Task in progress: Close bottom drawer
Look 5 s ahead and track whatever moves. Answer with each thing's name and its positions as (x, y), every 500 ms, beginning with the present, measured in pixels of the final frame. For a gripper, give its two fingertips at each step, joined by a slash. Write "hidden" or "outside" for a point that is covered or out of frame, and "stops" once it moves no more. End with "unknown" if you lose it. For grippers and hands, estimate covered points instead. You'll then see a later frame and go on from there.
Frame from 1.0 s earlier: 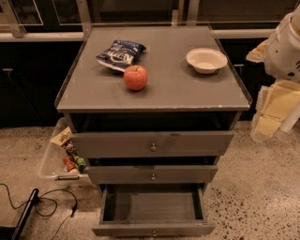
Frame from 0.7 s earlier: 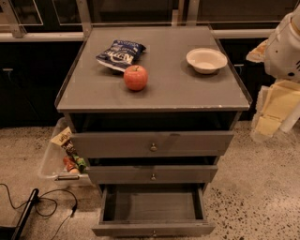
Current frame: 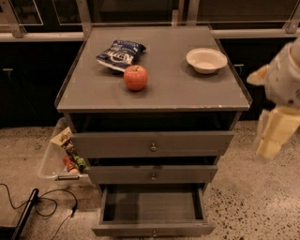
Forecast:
robot gripper with yellow fingers: (248, 80)/(263, 158) (240, 132)/(252, 201) (224, 187)/(229, 224) (223, 202)/(226, 211) (215, 211)/(217, 215) (206, 217)/(208, 221) (203, 217)/(205, 220) (199, 216)/(201, 220) (192, 222)/(194, 225) (189, 228)/(190, 232) (186, 230)/(187, 234)

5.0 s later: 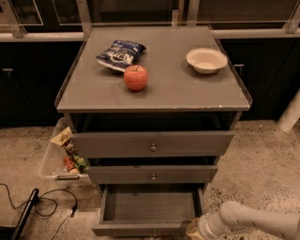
gray wooden drawer with knob: (153, 210) (153, 210) (153, 210) (153, 210) (153, 210) (153, 207) (153, 199) (153, 197) (153, 195) (152, 188) (152, 188)
robot gripper with yellow fingers: (186, 230)/(187, 234) (184, 231)/(185, 235) (182, 232)/(183, 235) (180, 231)/(182, 236) (181, 230)/(182, 238) (180, 226)/(181, 238) (177, 217)/(175, 238) (177, 215)/(176, 227) (177, 213)/(178, 216) (177, 210)/(178, 213) (178, 206)/(177, 217)

